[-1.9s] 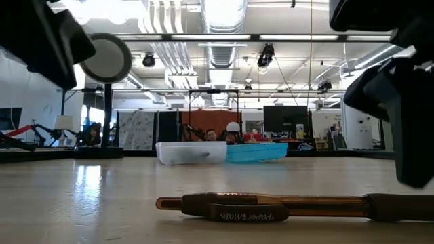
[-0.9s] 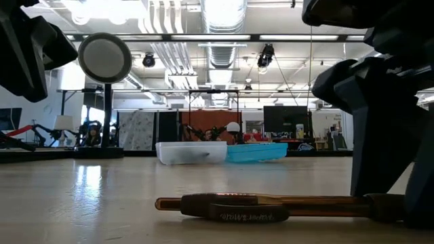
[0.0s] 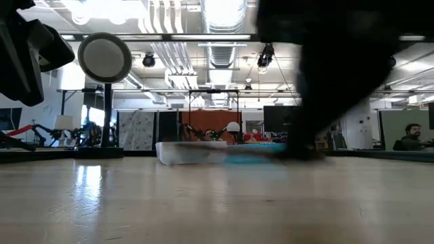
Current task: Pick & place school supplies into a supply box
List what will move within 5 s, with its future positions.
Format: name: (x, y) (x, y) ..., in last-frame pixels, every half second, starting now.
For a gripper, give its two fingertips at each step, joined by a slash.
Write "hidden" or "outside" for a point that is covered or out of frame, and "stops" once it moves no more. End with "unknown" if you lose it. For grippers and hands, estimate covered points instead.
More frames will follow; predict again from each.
brown Paper Mate pen: (243, 152) (194, 99) (190, 126) (187, 153) (186, 159) stops
robot's left gripper: (30, 98)/(21, 94) (41, 95)/(34, 91) (64, 88)/(60, 84) (78, 90)/(78, 85) (144, 69)/(146, 65) (203, 37)/(204, 35) (158, 24)/(159, 23) (153, 24)/(154, 23) (154, 8)/(154, 5) (139, 20)/(139, 18) (118, 30)/(117, 28)
robot's right gripper: (299, 164)/(298, 164) (212, 101)/(214, 103) (208, 132)/(210, 133) (198, 132)/(206, 136) (217, 65)/(225, 72) (289, 34)/(291, 45) (315, 28)/(319, 38) (321, 44)/(324, 55) (338, 12)/(332, 28) (355, 7)/(344, 24) (351, 18)/(342, 33)

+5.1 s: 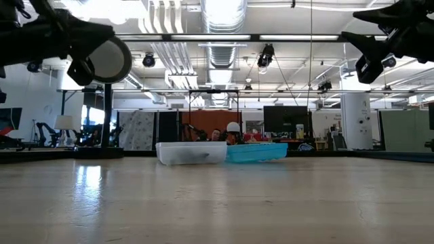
robot's left gripper: (116, 36)/(116, 34) (112, 67)/(112, 65) (112, 70)/(112, 68) (112, 70)/(112, 68) (112, 70)/(112, 68) (113, 71)/(112, 69) (113, 72)/(113, 70) (109, 35)/(109, 33) (105, 42)/(105, 40) (130, 75)/(131, 73) (117, 136)/(123, 132)
robot's right gripper: (351, 18)/(342, 34) (353, 22)/(344, 37) (353, 22)/(344, 37) (353, 23)/(343, 38) (352, 23)/(343, 38) (352, 24)/(343, 39) (340, 35)/(337, 47) (332, 42)/(330, 54) (315, 114)/(325, 122) (281, 121)/(295, 134) (264, 141)/(279, 156)

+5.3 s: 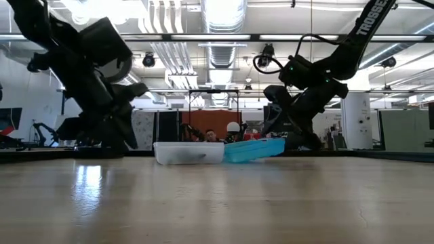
brown Paper Mate pen: (183, 159) (181, 159) (179, 159) (183, 159) (187, 159) (200, 159) (203, 159) stops
translucent supply box with blue lid: (218, 152) (216, 152) (213, 153) (210, 147) (207, 139) (207, 145) (207, 146) stops
robot's left gripper: (130, 148)/(136, 145) (151, 124)/(157, 122) (138, 144)/(144, 142) (136, 153)/(141, 151) (148, 158)/(154, 156) (169, 148)/(174, 145) (150, 127)/(156, 124) (164, 146)/(169, 142) (157, 160)/(163, 156) (175, 90)/(179, 84) (146, 12)/(145, 2)
robot's right gripper: (260, 137)/(273, 153) (258, 129)/(270, 145) (258, 127)/(270, 142) (252, 142)/(263, 159) (239, 98)/(246, 117) (207, 85)/(214, 108) (192, 74)/(200, 96) (189, 116)/(200, 134) (193, 114)/(203, 130) (228, 15)/(231, 33) outside

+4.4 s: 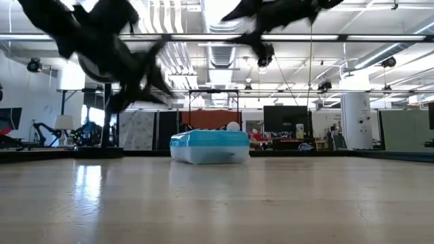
robot's left gripper: (171, 109)/(175, 105) (149, 11)/(148, 1) (131, 19)/(129, 10) (120, 47)/(117, 38) (112, 52)/(109, 43) (107, 63)/(105, 55) (108, 67)/(106, 59) stops
robot's right gripper: (216, 30)/(219, 49) outside outside/(350, 2) (355, 36)/(342, 56) (353, 31)/(339, 51) (346, 54)/(336, 71) stops

